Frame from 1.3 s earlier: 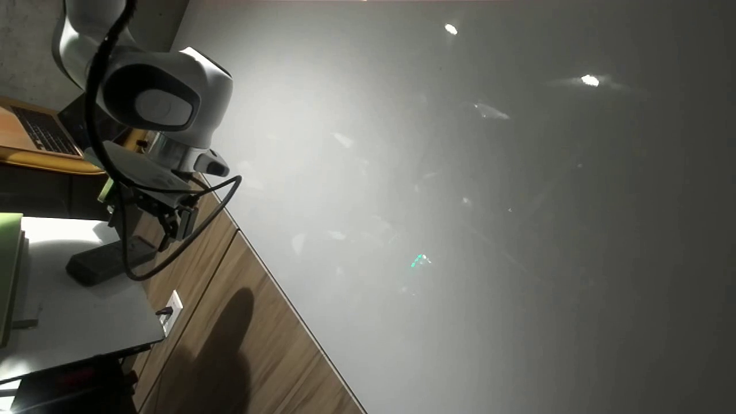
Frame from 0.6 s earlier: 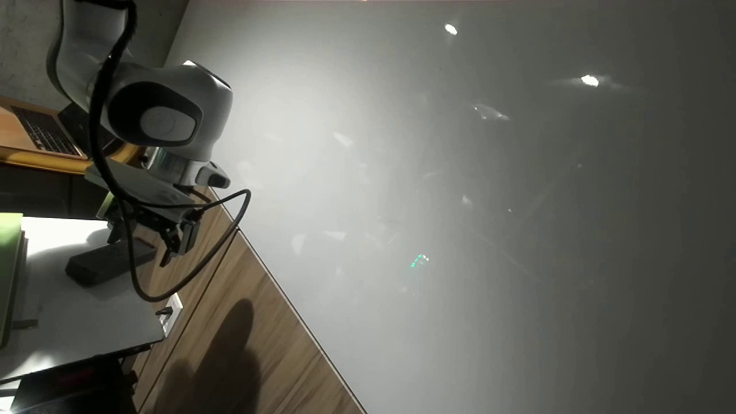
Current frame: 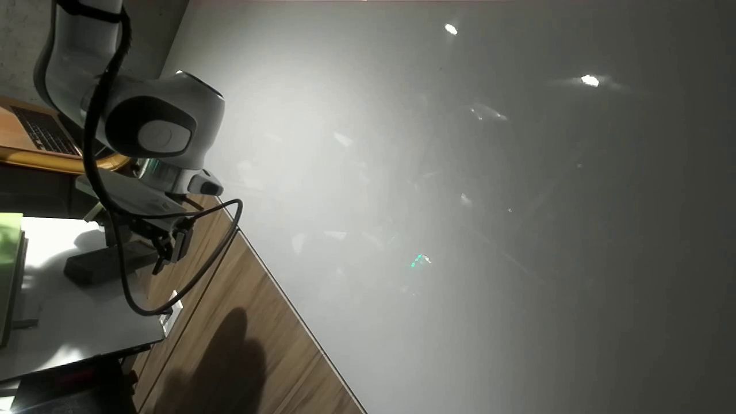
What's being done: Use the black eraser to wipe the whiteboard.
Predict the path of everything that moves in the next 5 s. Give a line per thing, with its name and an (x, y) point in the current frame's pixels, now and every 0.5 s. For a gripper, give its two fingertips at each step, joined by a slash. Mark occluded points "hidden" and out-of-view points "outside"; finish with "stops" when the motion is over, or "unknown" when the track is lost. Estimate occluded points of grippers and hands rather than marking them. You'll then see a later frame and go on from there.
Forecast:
black eraser: (110, 261) (114, 265) (120, 263) (121, 261) (118, 259) (120, 263) (124, 269) stops
gripper: (156, 271)/(109, 251) (148, 270)/(119, 258) (157, 269)/(130, 257) (155, 273)/(132, 258) (150, 272)/(134, 255) (157, 274)/(134, 247) (158, 272)/(134, 245) (178, 234)/(147, 209) (208, 192)/(170, 168) (218, 164)/(176, 140) (214, 168)/(173, 144)

